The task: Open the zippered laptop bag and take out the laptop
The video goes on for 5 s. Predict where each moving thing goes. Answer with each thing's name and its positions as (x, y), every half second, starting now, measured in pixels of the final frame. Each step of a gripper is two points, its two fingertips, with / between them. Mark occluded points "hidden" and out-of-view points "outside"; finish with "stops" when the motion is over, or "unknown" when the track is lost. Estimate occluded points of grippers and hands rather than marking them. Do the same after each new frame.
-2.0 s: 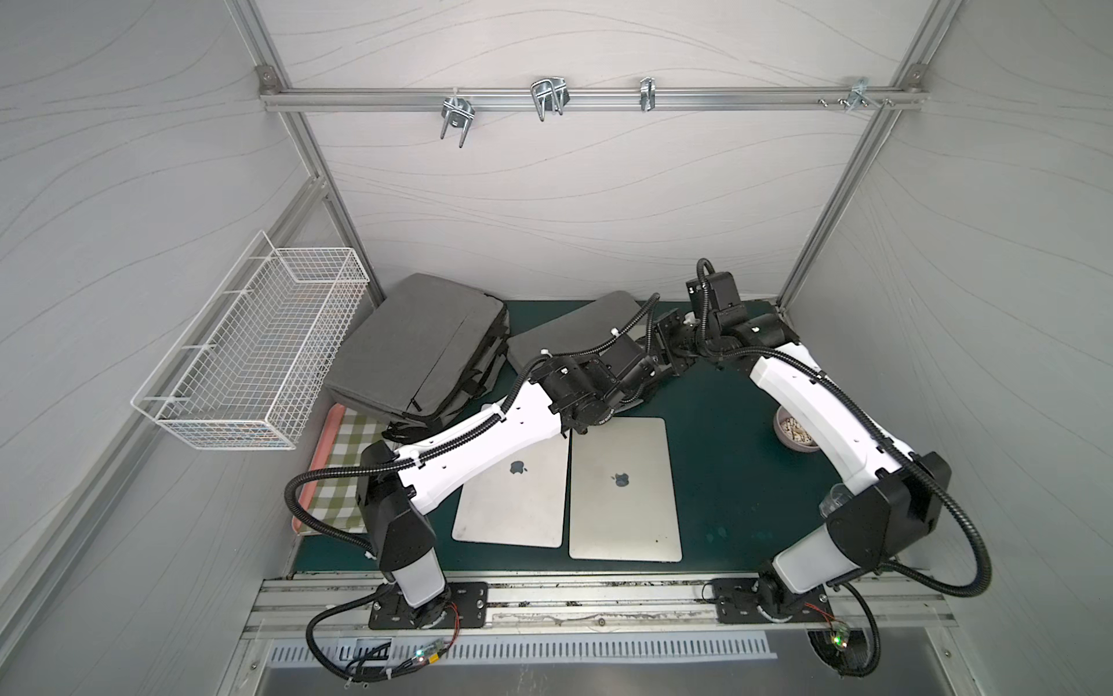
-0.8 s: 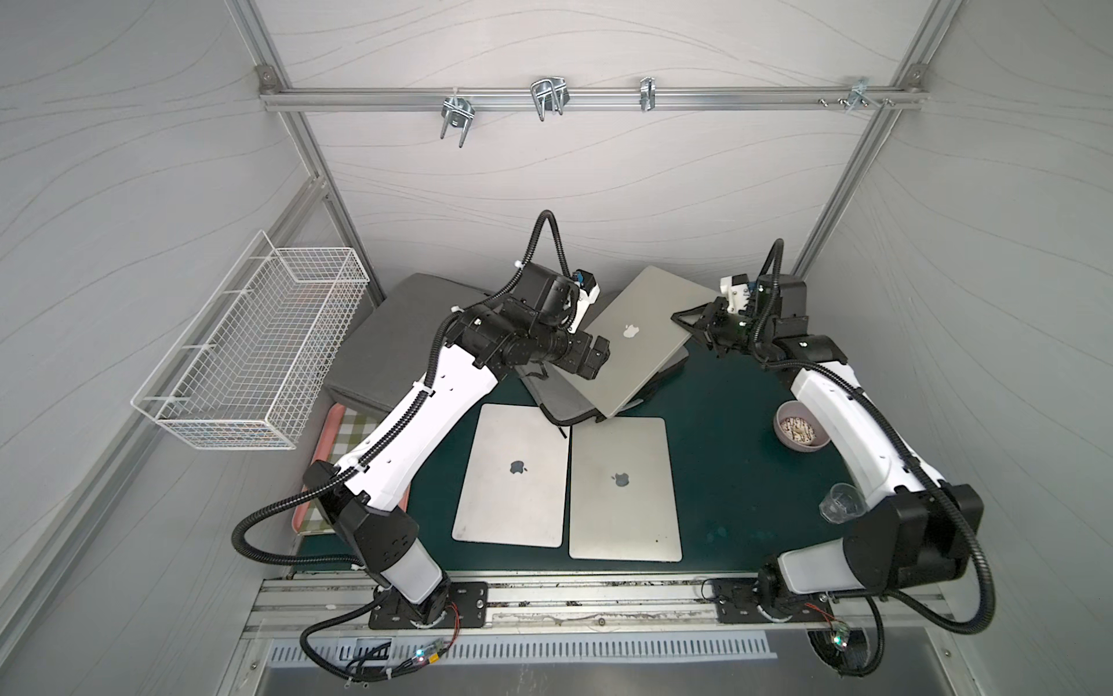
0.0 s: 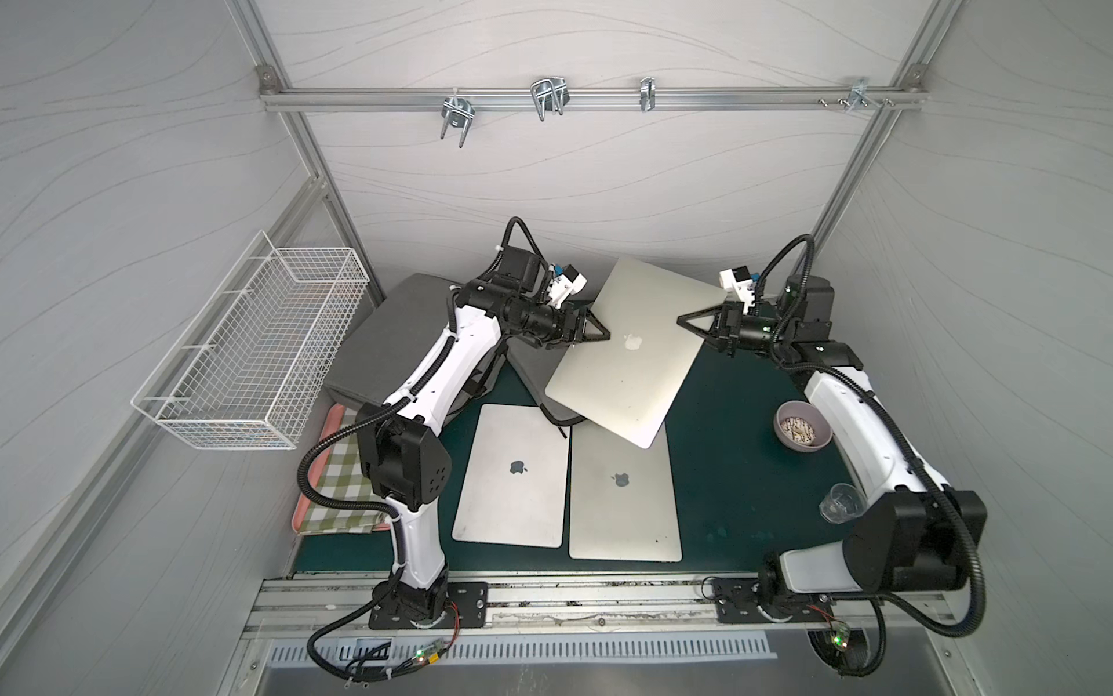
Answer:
silver laptop: (635, 348) (636, 352) (638, 352) (639, 351) (641, 364) (657, 408) (689, 454) (712, 470) (730, 477) stops
robot's left gripper: (587, 340)/(608, 336) (595, 354)/(604, 349) (606, 347)/(613, 340) (613, 340)/(614, 338) (617, 349)/(618, 346) (626, 395)/(629, 393) (671, 442)/(674, 441) (688, 460)/(691, 458) (713, 470)/(716, 468) (713, 473)/(718, 470) (698, 477)/(714, 467)
robot's right gripper: (680, 319)/(680, 321) (677, 316)/(677, 319) (676, 313)/(676, 316) (677, 316)/(676, 319) (682, 318)/(684, 329) (719, 330)/(740, 348) (727, 356)/(753, 376) (717, 382)/(744, 403) (718, 393)/(748, 414) stops

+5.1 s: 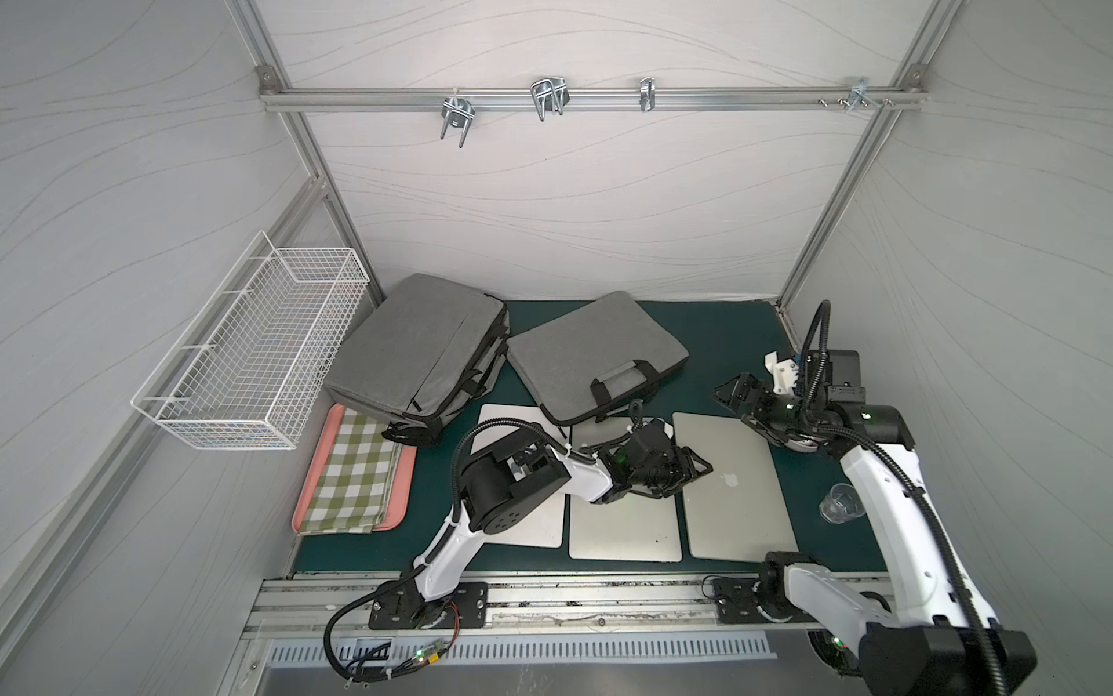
grey zippered laptop bag: (596, 355) (596, 355) (596, 355) (596, 355) (596, 354) (596, 353) (592, 350) (559, 338) (497, 341) (456, 349) (431, 352)
robot's left gripper: (694, 477)/(711, 467) (678, 473)/(697, 462) (660, 458)/(680, 449) (560, 405)/(584, 392) (526, 404)/(548, 389) (535, 394)/(551, 382) (547, 385)/(549, 384) (532, 361)/(533, 360) (453, 382)/(454, 381) (415, 409)/(417, 407) (384, 415)/(385, 413)
robot's right gripper: (714, 392)/(743, 414) (712, 392)/(740, 414) (703, 395)/(729, 418) (659, 394)/(685, 417) (638, 384)/(660, 404) (628, 382)/(645, 400) (622, 378)/(628, 388) (611, 364)/(612, 366) (539, 347)/(541, 348) (511, 363)/(518, 368) (514, 358)/(524, 366)

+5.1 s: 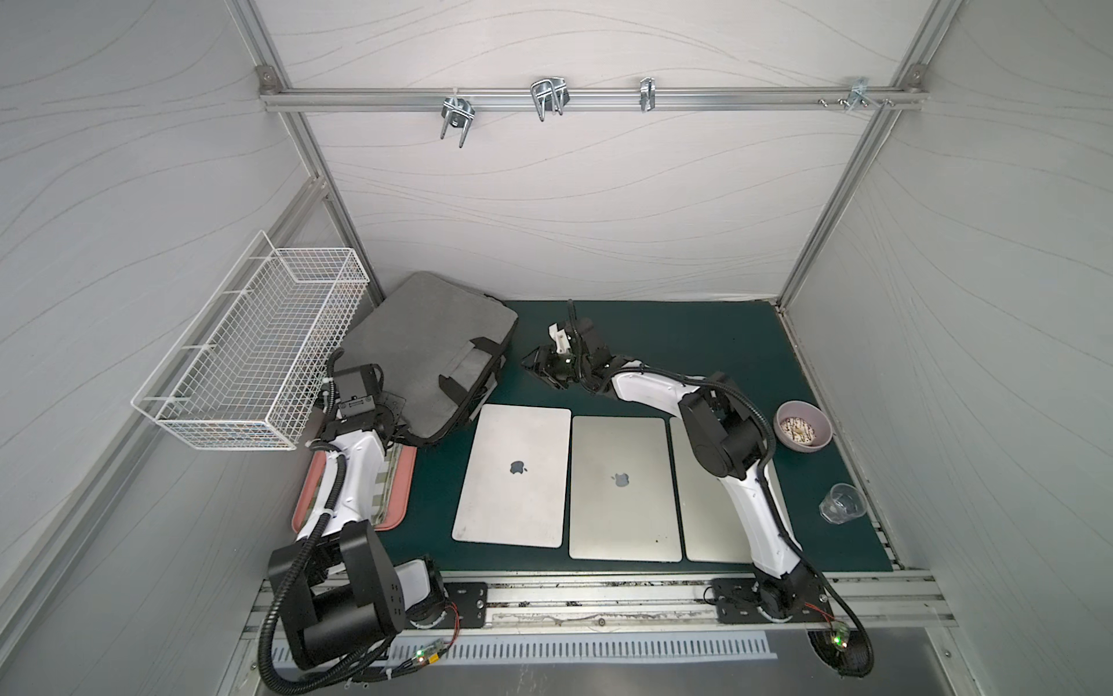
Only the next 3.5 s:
robot's left gripper: (381, 414)/(382, 412) (377, 409)/(379, 405) (368, 422)/(387, 395) (396, 441)/(432, 409) (443, 409)/(485, 404) (452, 389)/(493, 390) (455, 386)/(495, 388) (461, 382)/(500, 386)
robot's right gripper: (519, 360)/(530, 369) (542, 355)/(555, 364) (559, 355)/(577, 364) (646, 352)/(674, 363) (720, 391)/(759, 402) (720, 391)/(760, 397) stops

